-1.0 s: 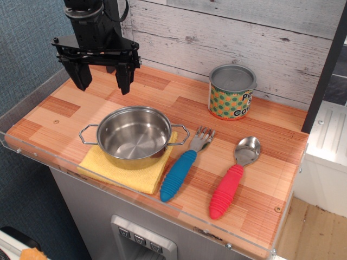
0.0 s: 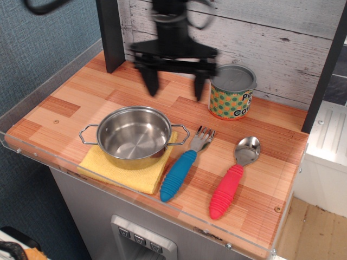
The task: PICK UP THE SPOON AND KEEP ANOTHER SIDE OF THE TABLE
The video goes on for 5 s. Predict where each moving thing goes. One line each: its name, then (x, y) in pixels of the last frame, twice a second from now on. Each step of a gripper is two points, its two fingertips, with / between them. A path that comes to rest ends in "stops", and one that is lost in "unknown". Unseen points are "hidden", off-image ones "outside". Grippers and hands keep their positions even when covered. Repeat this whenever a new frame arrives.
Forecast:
red-handled spoon: (235, 177) (235, 177) (235, 177) (239, 178) (230, 173) (193, 158) (155, 143) (116, 128) (66, 116) (69, 111) (79, 110)
black robot gripper: (153, 96)/(198, 100) (209, 127)/(254, 136) (222, 161)/(266, 175) (229, 173)/(266, 187) (224, 166)/(246, 175) (187, 153)/(208, 160) (150, 139)/(169, 144) (111, 126)/(128, 130) (63, 114)/(79, 118) (67, 109)/(82, 114) (77, 109)/(89, 113)

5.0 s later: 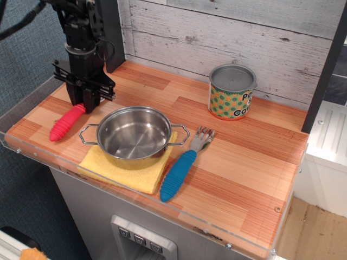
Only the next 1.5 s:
red-handled spoon: (79, 110) (79, 118) stops
black robot gripper: (77, 109)/(89, 113) (72, 110)/(92, 117) (56, 100)/(88, 110) (68, 76)/(102, 87)

